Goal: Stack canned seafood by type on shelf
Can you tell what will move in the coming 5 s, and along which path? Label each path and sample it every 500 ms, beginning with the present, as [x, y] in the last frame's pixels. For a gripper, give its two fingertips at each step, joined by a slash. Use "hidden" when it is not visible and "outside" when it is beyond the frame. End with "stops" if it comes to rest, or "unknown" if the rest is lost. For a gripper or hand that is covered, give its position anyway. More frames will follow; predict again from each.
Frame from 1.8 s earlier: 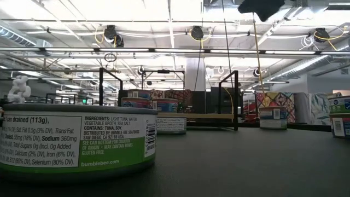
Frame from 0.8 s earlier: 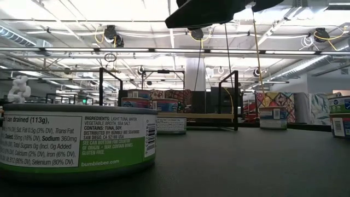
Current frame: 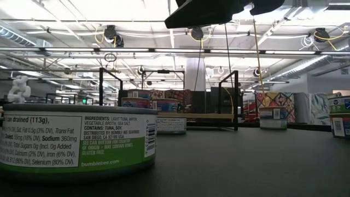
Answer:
right gripper: [165, 22]/[167, 28] [165, 22]/[167, 27] [165, 23]/[167, 28] [164, 26]/[167, 32] [168, 35]/[172, 41] [168, 36]/[171, 42] stops

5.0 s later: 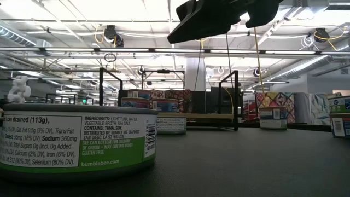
right gripper: [167, 38]/[171, 43] [167, 38]/[171, 43] [167, 39]/[171, 43] [168, 40]/[171, 45] [169, 41]/[172, 46] [169, 42]/[172, 47] [170, 43]/[173, 48] [174, 48]/[177, 53] stops

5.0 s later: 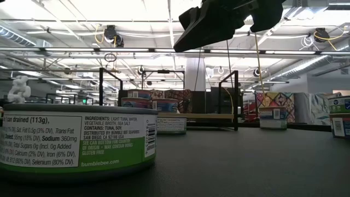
blue and pink seafood can: hidden hidden hidden hidden hidden hidden hidden hidden hidden [82, 47] [125, 59]
left gripper: outside outside outside outside outside outside outside outside outside [59, 39]/[63, 38] [108, 54]/[111, 52]
right gripper: [173, 47]/[177, 52] [174, 49]/[178, 54] [174, 49]/[177, 54] [173, 49]/[176, 54] [172, 50]/[175, 55] [174, 52]/[178, 57] [182, 56]/[186, 61] [190, 61]/[194, 65] [206, 55]/[210, 59] [221, 47]/[223, 51] [221, 46]/[224, 50]

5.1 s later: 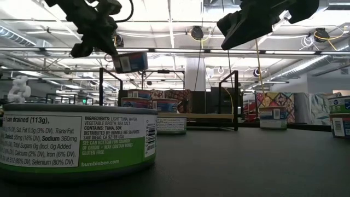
blue and pink seafood can: [130, 62] [143, 70] [141, 79] [140, 82] [140, 84] [140, 86] [139, 89] [139, 90] stops
left gripper: [115, 57]/[118, 55] [129, 66]/[131, 65] [128, 75]/[130, 74] [127, 77]/[129, 76] [128, 80]/[130, 78] [128, 81]/[130, 80] [128, 82]/[131, 81] [130, 80]/[133, 79] [137, 67]/[142, 65] [137, 46]/[141, 42] [136, 33]/[139, 30]
right gripper: [221, 46]/[224, 50] [221, 46]/[224, 50] [221, 46]/[224, 50] [221, 46]/[224, 50] [221, 46]/[224, 50] [221, 46]/[224, 50] [221, 46]/[224, 50] [221, 46]/[224, 50] [221, 46]/[224, 50] [193, 40]/[195, 44] [159, 61]/[161, 64]

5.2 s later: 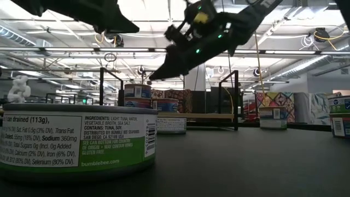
left gripper: [137, 32]/[139, 30] [138, 36]/[140, 34] [139, 40]/[141, 38] [138, 40]/[139, 38] [128, 35]/[130, 33] [122, 33]/[124, 30] [127, 41]/[128, 38] [134, 40]/[136, 36] [139, 36]/[141, 33] [142, 34]/[143, 30] [143, 28]/[144, 25]
right gripper: [149, 77]/[150, 80] [144, 92]/[147, 95] [145, 100]/[147, 103] [143, 99]/[145, 101] [151, 88]/[153, 91] [172, 61]/[174, 63] [186, 37]/[188, 41] [201, 34]/[203, 38] [231, 55]/[233, 57] [260, 73]/[263, 75] [285, 84]/[287, 85]

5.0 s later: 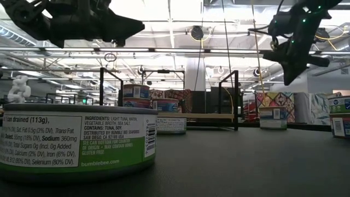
blue and pink seafood can: [273, 113] [273, 113] [273, 113] [273, 113] [273, 113] [273, 113] [273, 113] [273, 113] [270, 113] [265, 113] [263, 113]
green and white tuna can: [273, 124] [273, 124] [273, 124] [273, 124] [273, 124] [273, 124] [273, 124] [273, 124] [271, 124] [266, 124] [264, 124]
left gripper: [143, 28]/[144, 25] [144, 41]/[145, 38] [148, 48]/[149, 44] [155, 56]/[156, 53] [161, 63]/[163, 59] [164, 59]/[167, 55] [169, 62]/[171, 58] [171, 60]/[174, 55] [170, 62]/[172, 58] [168, 65]/[171, 60] [167, 67]/[170, 63]
right gripper: [285, 84]/[287, 85] [288, 90]/[291, 91] [287, 90]/[290, 91] [283, 90]/[287, 91] [282, 92]/[290, 93] [284, 100]/[298, 100] [282, 104]/[298, 106] [278, 104]/[293, 107] [274, 107]/[289, 112] [270, 107]/[283, 111] [273, 107]/[278, 109]

